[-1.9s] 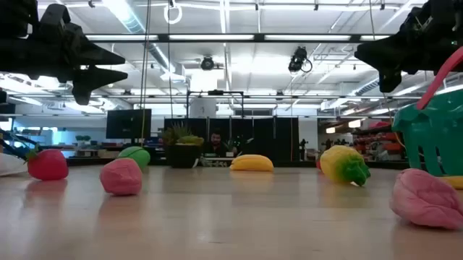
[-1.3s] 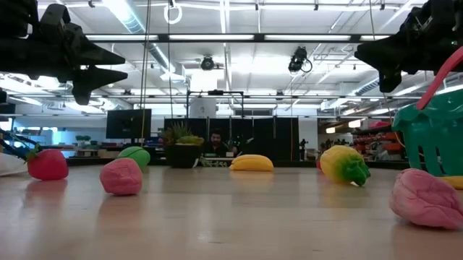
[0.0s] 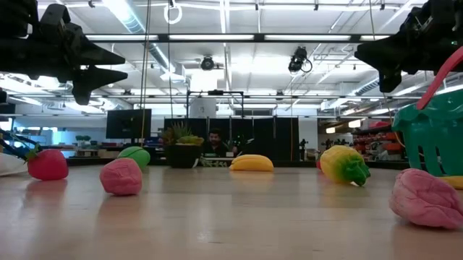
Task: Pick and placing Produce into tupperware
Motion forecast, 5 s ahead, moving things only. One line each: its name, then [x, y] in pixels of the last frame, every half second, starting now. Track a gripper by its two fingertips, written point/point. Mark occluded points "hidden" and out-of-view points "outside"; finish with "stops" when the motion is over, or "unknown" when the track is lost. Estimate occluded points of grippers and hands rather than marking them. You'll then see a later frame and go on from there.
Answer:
robot's left gripper: [127, 78]/[125, 64] [128, 77]/[125, 69] [129, 61]/[126, 50] [121, 18]/outside [121, 19]/outside [122, 21]/[118, 10] outside outside outside outside outside
robot's right gripper: [357, 49]/[354, 55] [357, 49]/[354, 55] [364, 17]/[360, 26] outside/[370, 4] outside outside outside outside outside outside [418, 74]/[419, 74]

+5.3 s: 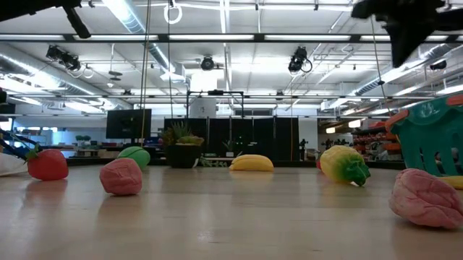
toy pineapple: [344, 165] [344, 165] [344, 165] [344, 165] [344, 165] [350, 165] [356, 166] [357, 166] [344, 165] [344, 165] [348, 165]
robot's right gripper: [392, 65]/[393, 65] outside outside/[342, 16] [396, 81]/[388, 97] [416, 131]/[407, 137] [447, 156]/[435, 156] [440, 178]/[428, 174] [444, 184]/[438, 183] [376, 124]/[376, 124] [418, 163]/[409, 165] [449, 190]/[434, 188]

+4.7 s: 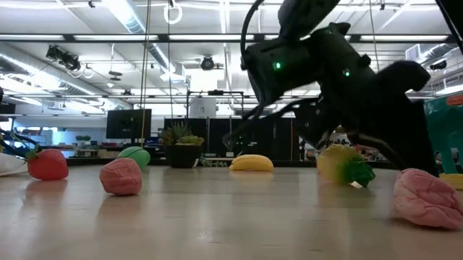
yellow toy corn cob: [447, 181] [447, 181] [415, 152] [367, 64] [425, 49] hidden hidden [443, 166] stops
robot's left gripper: outside outside outside outside outside outside outside outside [192, 42]/[198, 34] [120, 91]/[132, 88] [128, 118]/[148, 117]
robot's right gripper: [440, 182]/[426, 181] [443, 191]/[434, 190] [398, 148]/[397, 148] [365, 61]/[365, 61] [445, 69]/[445, 69] outside outside [358, 36]/[368, 45] [316, 3]/[324, 11] [314, 8]/[322, 15] [314, 13]/[321, 18]

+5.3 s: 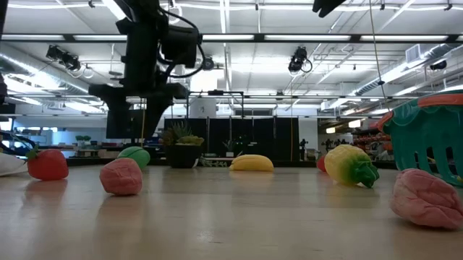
yellow toy corn cob: [443, 166] [443, 166] [443, 166] [443, 166] [443, 166] [443, 166] [443, 166] [443, 166] [443, 166] [449, 169] [455, 172]
green plush melon: [134, 159] [134, 159] [134, 159] [134, 159] [143, 153] [190, 120] [276, 50] [367, 31] [459, 26] hidden hidden
robot's left gripper: [123, 138]/[150, 139] [120, 148]/[146, 152] [112, 161]/[138, 165] [124, 166]/[149, 167] [126, 166]/[145, 167] [189, 127]/[205, 120] [276, 53]/[288, 35] [398, 16]/outside outside outside outside
robot's right gripper: [315, 13]/[320, 18] [317, 14]/[322, 19] [318, 14]/[323, 20] [318, 14]/[323, 20] [317, 14]/[324, 20] [317, 14]/[323, 18] outside outside outside stops

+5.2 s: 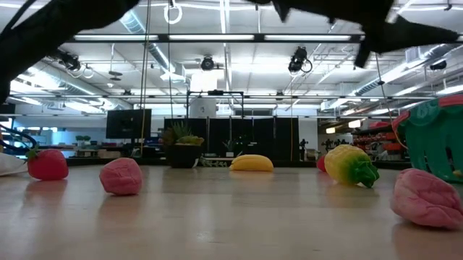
yellow plush banana bunch: [252, 163] [252, 163] [252, 163] [252, 163] [252, 163] [252, 163] [252, 163] [250, 164] [244, 164] [236, 159] [262, 131]
robot's left gripper: [457, 37]/outside [295, 64]/[306, 52] [228, 74]/[234, 71] [242, 108]/[239, 109] [257, 135]/[252, 141] [256, 145]/[250, 149] [253, 153]/[249, 157] [253, 154]/[249, 157] [248, 161]/[244, 163] [248, 174]/[245, 175] [252, 131]/[251, 129]
robot's right gripper: outside outside [338, 15]/[338, 24] [328, 18]/[333, 26] [320, 18]/[327, 25] stops

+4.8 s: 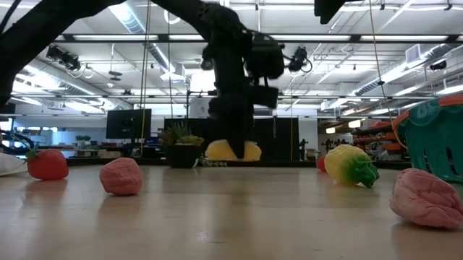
yellow plush banana bunch: [233, 151] [305, 102] [377, 53] [439, 24] [460, 65] [461, 81] [456, 125] [451, 168] stops
robot's left gripper: [243, 159]/[241, 159] [286, 85]/[288, 80] outside [458, 12]/outside outside outside outside outside outside outside outside
robot's right gripper: [319, 17]/[324, 25] outside outside outside outside outside outside outside outside/[345, 6] [310, 58]/[320, 59] [300, 97]/[312, 96]

